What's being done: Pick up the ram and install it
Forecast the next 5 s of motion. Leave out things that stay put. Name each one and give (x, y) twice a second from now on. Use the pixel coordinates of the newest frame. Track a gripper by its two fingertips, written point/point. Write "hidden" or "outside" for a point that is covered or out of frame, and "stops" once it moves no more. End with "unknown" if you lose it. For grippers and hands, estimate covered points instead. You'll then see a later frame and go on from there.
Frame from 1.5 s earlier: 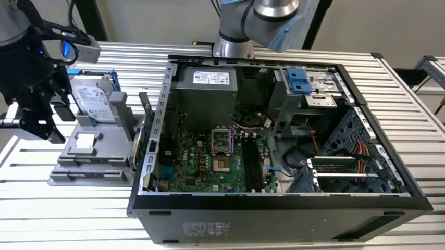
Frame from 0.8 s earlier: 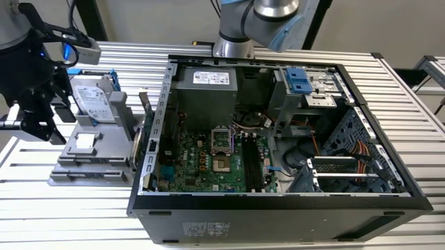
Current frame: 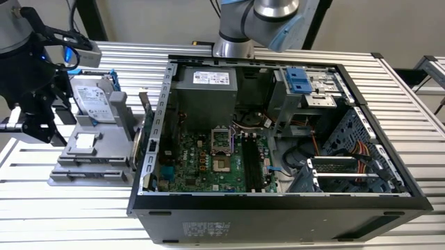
gripper: (71, 111)/(53, 151) (72, 112)/(54, 152) (72, 113)/(55, 153) (73, 115)/(55, 155) (73, 116)/(56, 156) (74, 117)/(56, 157) (74, 118)/(57, 158) (74, 119)/(57, 159) stops

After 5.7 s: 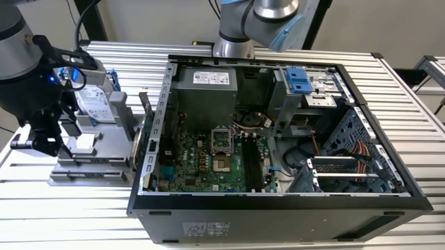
gripper: (76, 123)/(59, 163) (76, 124)/(60, 163) (77, 124)/(60, 164) (77, 126)/(61, 165) (78, 127)/(62, 167) (78, 128)/(62, 168) (78, 130)/(62, 170) (78, 131)/(63, 171) (79, 133)/(63, 173) stops

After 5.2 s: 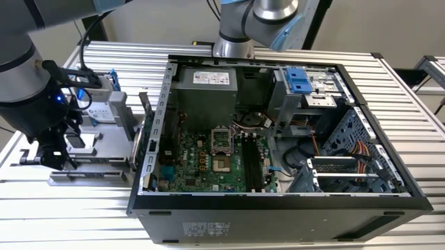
gripper: (80, 136)/(65, 176) (81, 137)/(65, 176) (81, 137)/(66, 177) (81, 137)/(66, 177) (82, 138)/(67, 178) (82, 140)/(67, 179) (83, 141)/(68, 180) (84, 142)/(69, 182) (86, 144)/(71, 183) stops

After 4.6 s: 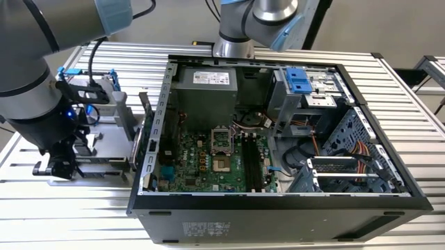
gripper: (87, 145)/(72, 184) (88, 146)/(74, 185) (89, 147)/(75, 186) (90, 148)/(76, 187) (91, 150)/(77, 188) (92, 151)/(78, 189) (93, 152)/(79, 190) (93, 153)/(80, 191) stops

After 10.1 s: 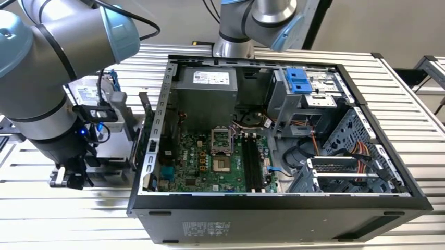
gripper: (95, 156)/(83, 193) (95, 156)/(83, 193) (95, 156)/(83, 193) (92, 176)/(92, 176) stops

